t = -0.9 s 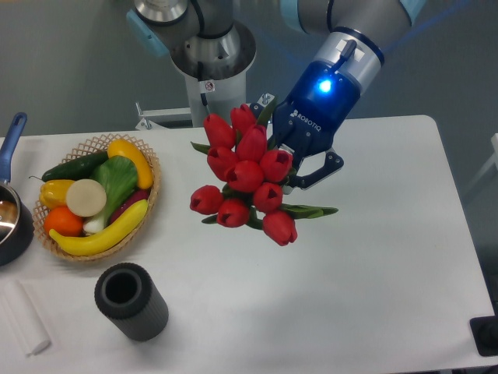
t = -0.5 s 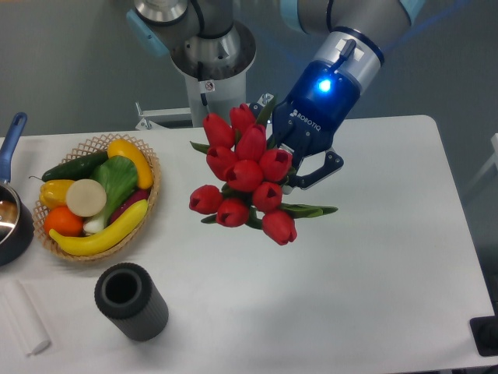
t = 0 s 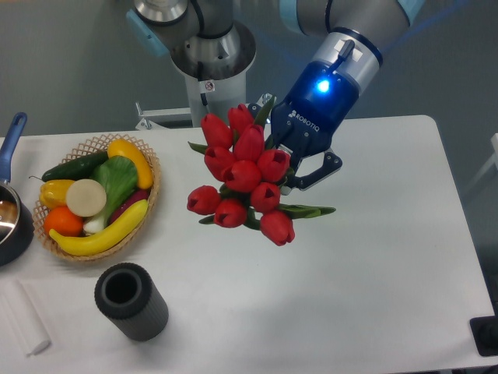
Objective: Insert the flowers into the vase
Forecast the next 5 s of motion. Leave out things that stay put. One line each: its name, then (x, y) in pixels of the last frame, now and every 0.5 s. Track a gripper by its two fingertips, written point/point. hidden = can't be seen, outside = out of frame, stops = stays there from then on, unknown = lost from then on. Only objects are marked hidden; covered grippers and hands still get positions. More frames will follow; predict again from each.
red tulip bouquet: (246, 176) (219, 195) (163, 195) (101, 199) (76, 205) (61, 217) (55, 231) (63, 252) (71, 265) (81, 277) (91, 285)
gripper: (263, 208)/(239, 191) (249, 223)/(225, 206) (197, 234)/(177, 212) (121, 240)/(107, 215) (98, 241)/(86, 214) (77, 252)/(67, 225) (72, 260)/(62, 232) (81, 280)/(71, 253) (89, 287)/(78, 262) (97, 291)/(86, 267) (110, 299)/(100, 276)

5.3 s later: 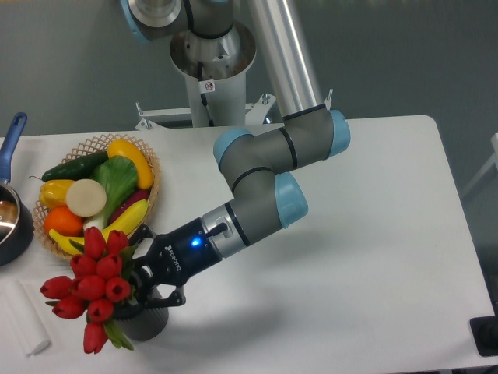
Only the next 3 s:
gripper: (115, 305)/(105, 282) (120, 308)/(109, 284) (134, 318)/(112, 269) (143, 319)/(119, 271) (166, 311)/(140, 267) (239, 273)/(206, 242) (315, 194)/(275, 175)

